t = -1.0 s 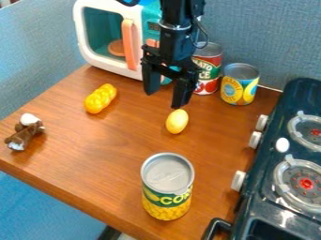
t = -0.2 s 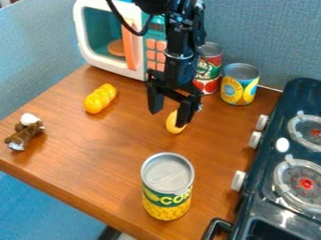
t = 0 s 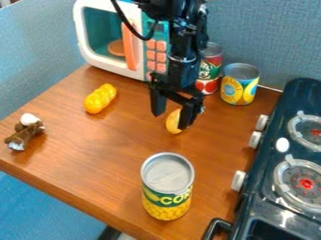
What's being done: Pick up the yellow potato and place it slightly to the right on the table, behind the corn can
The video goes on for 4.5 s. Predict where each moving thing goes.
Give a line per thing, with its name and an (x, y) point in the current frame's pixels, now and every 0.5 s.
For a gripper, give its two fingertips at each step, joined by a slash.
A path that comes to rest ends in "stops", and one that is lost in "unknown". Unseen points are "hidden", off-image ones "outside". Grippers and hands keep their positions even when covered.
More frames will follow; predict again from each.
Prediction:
yellow potato: (177, 121) (179, 122) (188, 117) (205, 108) (217, 126) (213, 140) (210, 140) (208, 139) (200, 135) (195, 133)
black robot gripper: (159, 114)/(184, 128) (167, 124)/(192, 133) (177, 121)/(198, 129) (193, 111)/(215, 121) (205, 129)/(227, 139) (201, 143)/(223, 152) (196, 144)/(223, 156) (182, 137)/(212, 148) (143, 90)/(175, 96) (84, 70)/(113, 79)

